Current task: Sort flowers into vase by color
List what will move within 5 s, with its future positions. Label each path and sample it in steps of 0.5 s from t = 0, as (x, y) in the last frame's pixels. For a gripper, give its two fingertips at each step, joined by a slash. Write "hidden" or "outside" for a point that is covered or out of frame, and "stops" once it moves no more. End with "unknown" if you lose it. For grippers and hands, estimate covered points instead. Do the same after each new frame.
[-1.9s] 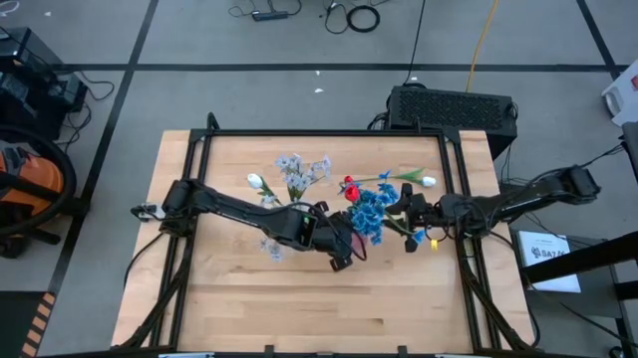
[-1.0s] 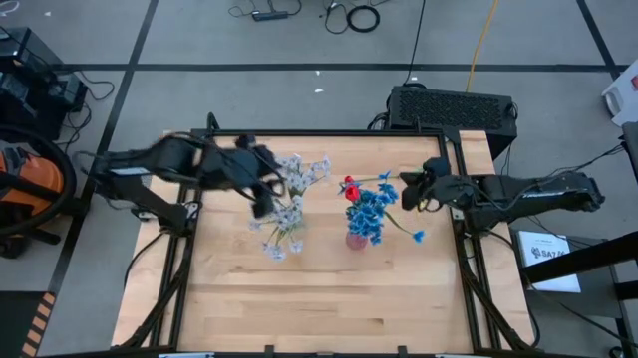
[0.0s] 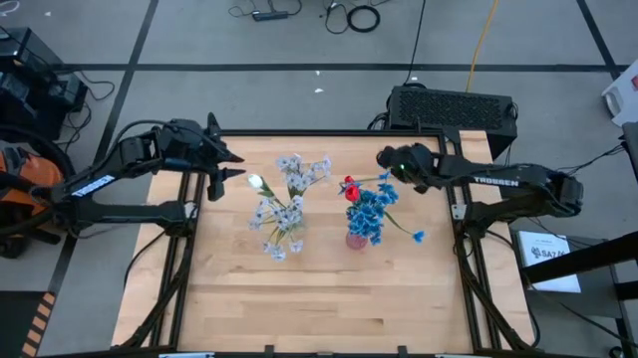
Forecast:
white tulip with green stem: (403, 178) (403, 178) (403, 178) (403, 178) (403, 178) (405, 171) (409, 161) (429, 153) (469, 139) (430, 124) (358, 135)
robot's left gripper: (244, 160)/(245, 170) (246, 163)/(247, 173) (246, 162)/(248, 172) (246, 162)/(248, 172) (246, 162)/(248, 172) (247, 162)/(249, 172) (247, 166)/(250, 173) (258, 175)/(260, 183) (265, 151)/(266, 161) (288, 157)/(290, 167) (304, 156)/(305, 169)
robot's right gripper: (391, 169)/(391, 169) (400, 170)/(400, 171) (397, 174)/(401, 179) (394, 175)/(398, 182) (395, 179)/(399, 185) (397, 186)/(398, 187) (395, 177)/(395, 177) (417, 160)/(418, 160) (441, 156)/(441, 156) (427, 135)/(426, 135) (334, 153)/(334, 152)

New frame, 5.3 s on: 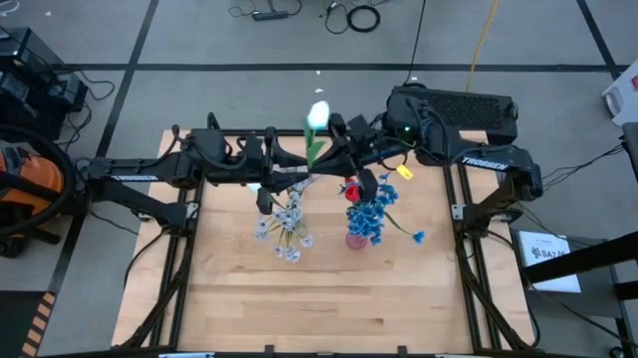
white tulip with green stem: (313, 145) (309, 148) (308, 146) (309, 145) (310, 144) (295, 135) (271, 119) (258, 139) (245, 158) (231, 177) (250, 180)
robot's left gripper: (311, 160)/(311, 172) (311, 165)/(311, 177) (306, 159)/(305, 170) (295, 157)/(294, 169) (313, 165)/(312, 176) (314, 168)/(313, 172) (287, 148)/(287, 149) (252, 156)/(252, 156) (241, 172)/(242, 172) (247, 185)/(247, 186) (264, 187)/(265, 187)
robot's right gripper: (310, 168)/(310, 168) (306, 171)/(306, 171) (306, 169)/(306, 169) (307, 167)/(307, 167) (307, 165)/(307, 165) (307, 166)/(307, 166) (356, 130)/(356, 126) (418, 132)/(419, 130) (396, 153)/(397, 152) (392, 150)/(393, 149) (393, 147)/(393, 146)

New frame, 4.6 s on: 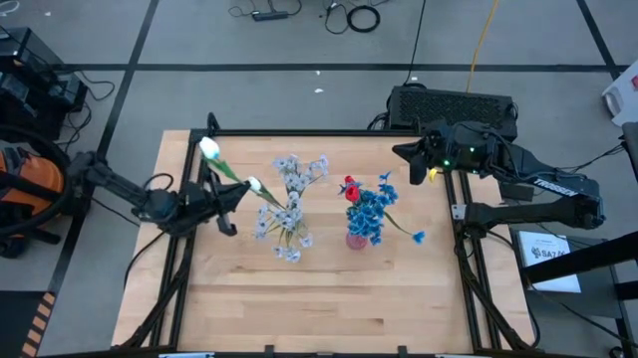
white tulip with green stem: (234, 177) (254, 181) (267, 189) (275, 192) (283, 196) (282, 194) (276, 192) (270, 191) (258, 196) (251, 201) (250, 203)
robot's left gripper: (249, 184)/(249, 184) (267, 187)/(267, 188) (277, 194)/(278, 194) (289, 200)/(289, 200) (294, 203)/(295, 204) (295, 200)/(298, 206) (289, 198)/(292, 205) (287, 196)/(289, 203) (274, 198)/(276, 205) (265, 200)/(266, 208) (259, 200)/(260, 208)

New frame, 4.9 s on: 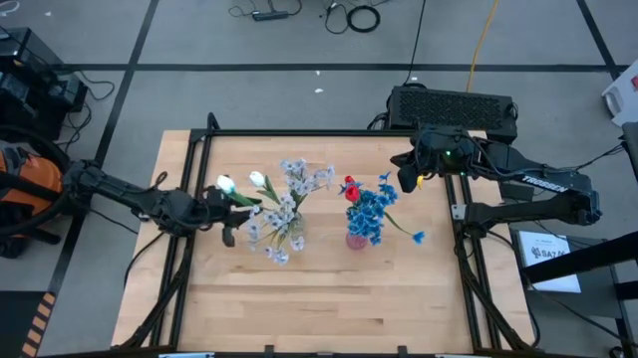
robot's left gripper: (262, 202)/(263, 210) (256, 203)/(256, 211) (255, 210)/(256, 217) (252, 210)/(252, 218) (256, 212)/(255, 220) (256, 215)/(254, 222) (250, 203)/(249, 211) stops
robot's right gripper: (391, 161)/(391, 160) (391, 161)/(391, 160) (391, 161)/(391, 160) (401, 171)/(401, 170) (400, 170)/(401, 169) (397, 168)/(398, 167) (402, 171)/(402, 170) (393, 179)/(393, 178) (387, 196)/(387, 196) (393, 206)/(393, 205) (404, 207)/(404, 207)

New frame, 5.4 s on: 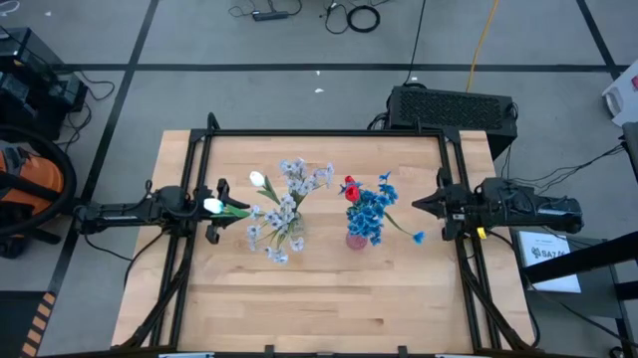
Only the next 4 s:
robot's right gripper: (412, 204)/(412, 204) (401, 209)/(401, 209) stops

